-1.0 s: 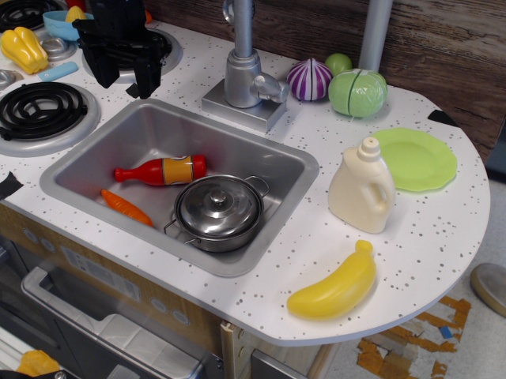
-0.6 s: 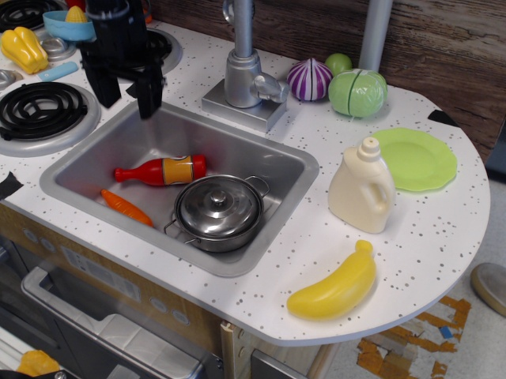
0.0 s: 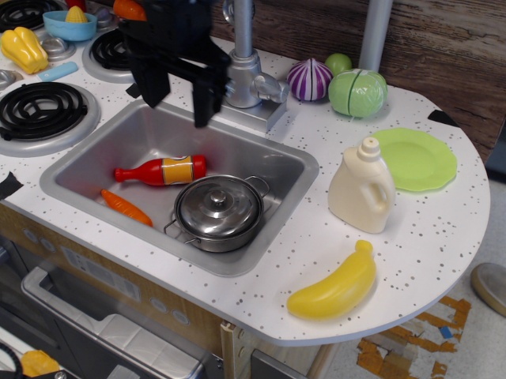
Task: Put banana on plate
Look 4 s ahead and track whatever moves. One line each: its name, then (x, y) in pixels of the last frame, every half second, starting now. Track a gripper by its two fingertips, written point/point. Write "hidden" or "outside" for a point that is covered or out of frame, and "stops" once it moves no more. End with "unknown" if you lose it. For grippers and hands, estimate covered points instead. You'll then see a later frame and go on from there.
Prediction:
yellow toy banana: (338, 287) (338, 287) (338, 287) (338, 293) (331, 289) (374, 168) (416, 47) (423, 83) (412, 135)
black robot gripper: (153, 107)/(201, 126) (252, 180)/(311, 213) (304, 259)/(363, 298) (306, 289)/(357, 319) (300, 301)/(345, 324) (340, 182)/(387, 206) (380, 63)/(430, 88) (393, 97)/(436, 116) (387, 147)/(425, 162)

